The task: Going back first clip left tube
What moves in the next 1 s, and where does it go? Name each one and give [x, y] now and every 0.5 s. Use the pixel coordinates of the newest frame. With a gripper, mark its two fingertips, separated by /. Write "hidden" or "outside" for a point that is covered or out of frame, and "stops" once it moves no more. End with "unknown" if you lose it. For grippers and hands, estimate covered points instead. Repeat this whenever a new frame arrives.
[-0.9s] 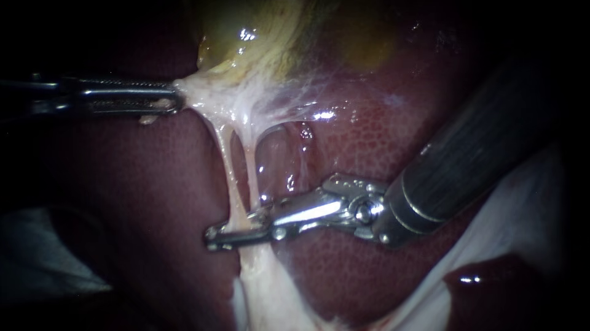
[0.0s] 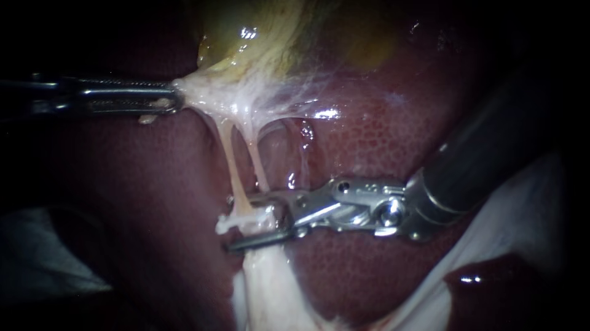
right gripper: [228, 201]/[226, 247] [257, 195]/[259, 244] [323, 172]/[324, 228]

